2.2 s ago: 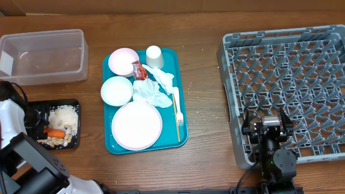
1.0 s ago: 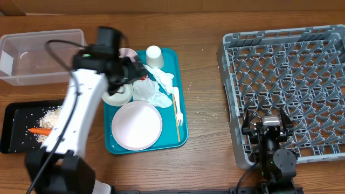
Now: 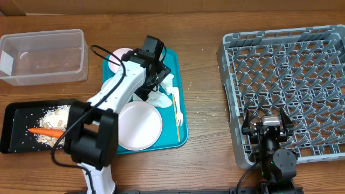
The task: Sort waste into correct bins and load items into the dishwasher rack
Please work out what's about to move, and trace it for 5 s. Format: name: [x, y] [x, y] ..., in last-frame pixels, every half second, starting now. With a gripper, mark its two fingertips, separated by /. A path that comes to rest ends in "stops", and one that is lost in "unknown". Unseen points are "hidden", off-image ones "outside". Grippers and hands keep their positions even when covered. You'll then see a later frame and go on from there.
large crumpled white napkin: [150, 93] [150, 93] [153, 91] [155, 80] [139, 60] [85, 55] [54, 55] [60, 63] [62, 66] stops
robot's left gripper: [147, 94]/[162, 75] [147, 92]/[157, 80] [152, 87]/[152, 86] [155, 72]/[155, 71] [127, 47]/[127, 47] [49, 34]/[49, 31] [35, 57]/[44, 31] [86, 53]/[97, 29] [144, 72]/[167, 56] [134, 83]/[153, 67] [137, 85]/[155, 68]

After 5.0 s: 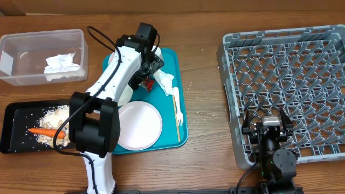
red foil wrapper: [143, 76] [144, 77] [149, 77] [120, 62] [90, 47] [65, 52] [50, 63] stops
robot's left gripper: [137, 85]/[155, 68] [141, 84]/[152, 75] [148, 80]/[148, 80] [147, 72]/[147, 72] [104, 45]/[104, 45] [42, 56]/[50, 36] [67, 59]/[79, 35] [146, 71]/[168, 55] [159, 84]/[179, 69] [156, 85]/[171, 74] [156, 86]/[171, 74]

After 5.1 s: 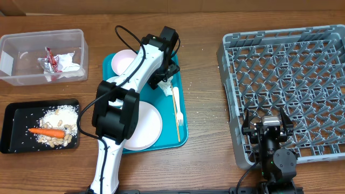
small twisted white napkin: [160, 80] [160, 81] [158, 83] [131, 69] [104, 54] [82, 54] [64, 62] [54, 65] stops
robot's left gripper: [156, 86]/[170, 74] [157, 84]/[166, 77] [160, 83]/[162, 81] [160, 79]/[160, 79] [129, 50]/[129, 49] [55, 36]/[56, 35] [44, 59]/[56, 34] [92, 59]/[113, 42] [135, 80]/[163, 76] [125, 85]/[154, 77] [103, 82]/[129, 68]

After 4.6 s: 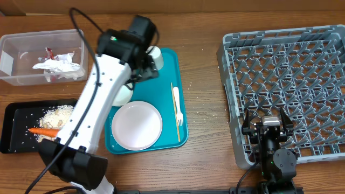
robot's left gripper: [117, 84]/[146, 74] [103, 82]/[130, 68] [104, 82]/[130, 68] [104, 82]/[130, 68] [104, 82]/[130, 68] [109, 78]/[135, 63] [85, 75]/[103, 52] [48, 83]/[63, 57] [33, 88]/[49, 62] stops
robot's right gripper: [248, 111]/[279, 108] [248, 111]/[279, 108] [248, 111]/[279, 108] [248, 109]/[279, 105] [210, 147]/[228, 120] [211, 153]/[231, 125] [218, 127]/[242, 97] [195, 85]/[213, 60] [162, 90]/[179, 71] [152, 119]/[170, 102] [145, 115]/[163, 98]

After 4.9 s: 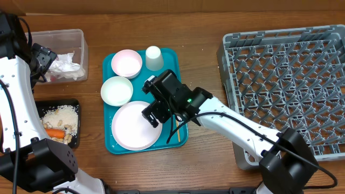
pale pink plate: [137, 126] [137, 126] [137, 126] [137, 126] [137, 126] [140, 125] [146, 125] [151, 124] [193, 81] [265, 32] [301, 25]
teal tray: [145, 101] [145, 101] [145, 101] [145, 101] [145, 101] [145, 103] [144, 105] [144, 107] stops
pink bowl: [127, 64] [127, 64] [127, 64] [127, 64] [127, 64] [125, 65] [123, 68] [121, 72] stops
white bowl: [117, 91] [117, 91] [117, 91] [117, 91] [117, 91] [117, 93] [116, 97] [116, 100] stops
white paper cup: [154, 58] [154, 58] [154, 58] [154, 58] [154, 58] [153, 59] [150, 61] [148, 63] stops
robot's right gripper: [145, 117]/[163, 99] [143, 114]/[162, 100] [143, 116]/[162, 102] [148, 119]/[162, 109] [154, 117]/[162, 111] [160, 120]/[161, 118] [164, 122]/[165, 122] [170, 121]/[170, 121] [205, 80]/[205, 80] [302, 30]/[302, 30] [344, 32]/[344, 32]

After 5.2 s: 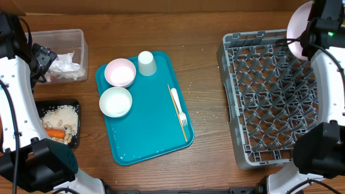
pale pink plate: [305, 30] [301, 34] [298, 41] [300, 49] [302, 52] stops
pink bowl: [120, 73] [120, 73] [120, 73] [120, 73] [120, 73] [120, 73] [120, 73] [120, 73] [120, 73] [123, 72] [126, 64]
white bowl: [115, 102] [115, 102] [115, 102] [115, 102] [115, 102] [115, 102] [115, 102] [115, 102] [115, 102] [117, 100] [116, 91]
white paper cup: [147, 64] [147, 64] [147, 64] [147, 64] [147, 64] [147, 64] [147, 64] [147, 64] [147, 64] [149, 63] [154, 59]
robot's right gripper: [336, 39]/[336, 39] [333, 39]/[333, 39] [328, 44]/[328, 44] [288, 45]/[318, 45] [214, 47]/[239, 44] [177, 68]/[193, 63] [169, 78]/[182, 73] [170, 82]/[181, 78] [172, 82]/[180, 80] [178, 81]/[180, 81] [179, 82]/[180, 82]

